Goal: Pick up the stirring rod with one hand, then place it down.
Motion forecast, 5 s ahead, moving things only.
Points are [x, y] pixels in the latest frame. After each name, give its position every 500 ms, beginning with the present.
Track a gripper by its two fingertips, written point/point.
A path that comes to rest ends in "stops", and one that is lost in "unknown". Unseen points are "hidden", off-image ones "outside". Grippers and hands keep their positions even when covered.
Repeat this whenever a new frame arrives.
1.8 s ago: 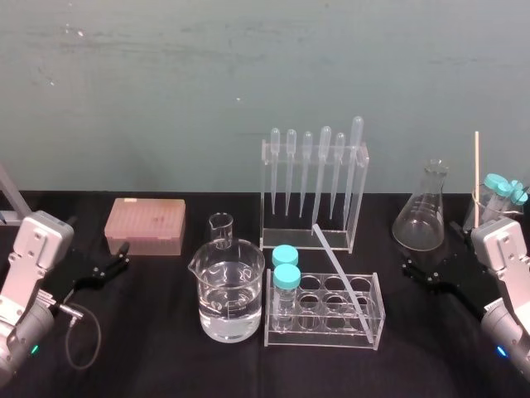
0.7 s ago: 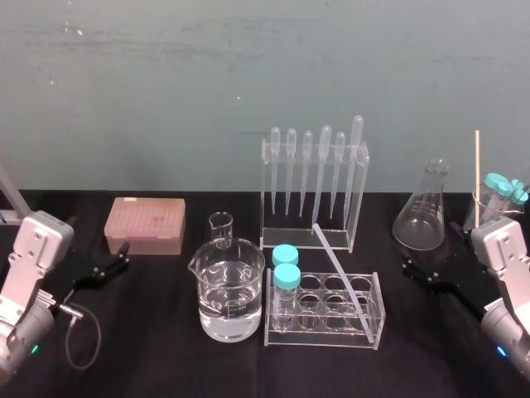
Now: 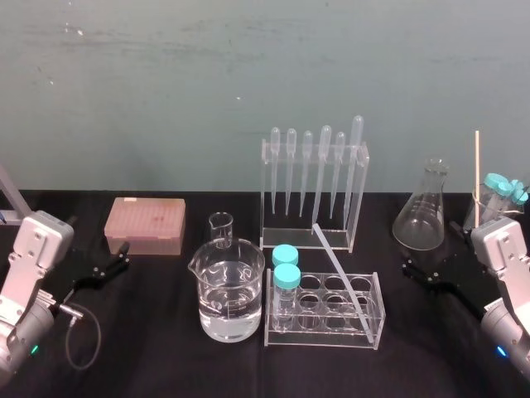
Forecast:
translucent white stirring rod: [343, 284] [343, 284] [343, 284] [343, 284] [343, 284] [343, 283] [344, 283] [345, 283] [353, 255] [367, 210] [377, 185]
robot's right gripper: [402, 248]/[447, 225] [411, 217]/[461, 193] [346, 211]/[390, 173] [312, 239]/[345, 209] [300, 260]/[329, 233] [301, 259]/[329, 232] [305, 254]/[324, 236] [314, 248]/[320, 243] [318, 244]/[321, 242] [335, 182]/[338, 179] [380, 146]/[384, 144]

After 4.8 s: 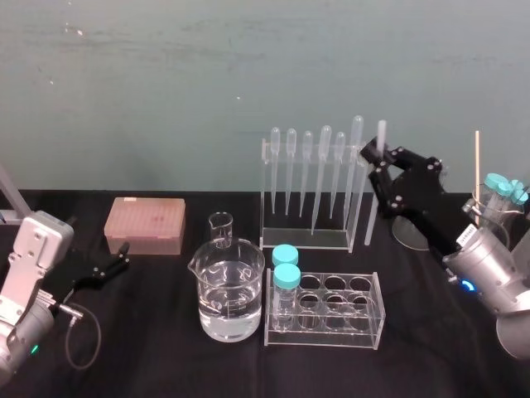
translucent white stirring rod: [375, 182] [381, 189] [387, 195] [389, 197] [389, 197] [389, 197] [389, 197] [389, 197] [389, 197] [389, 197] [387, 201]
robot's right gripper: [367, 143]/[371, 140] [383, 160]/[386, 157] stops

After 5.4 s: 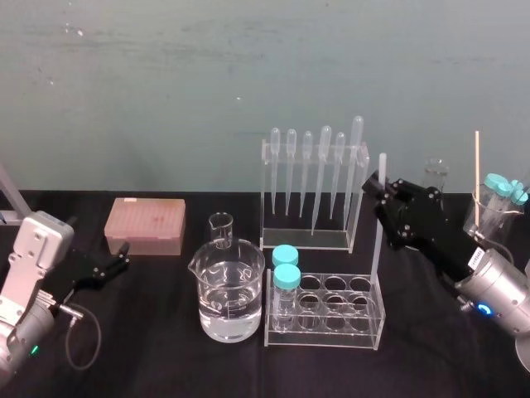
translucent white stirring rod: [379, 218] [361, 246] [350, 266] [348, 274] [348, 274] [345, 280] [344, 284] stops
robot's right gripper: [366, 179]/[369, 176] [343, 208]/[346, 205] [329, 232]/[331, 228] [324, 241]/[326, 237] [325, 240]/[327, 237] [317, 245]/[327, 229] [311, 254]/[333, 221] [328, 205]/[358, 164] [395, 207]/[434, 186] [393, 241]/[430, 224] [394, 240]/[431, 223]

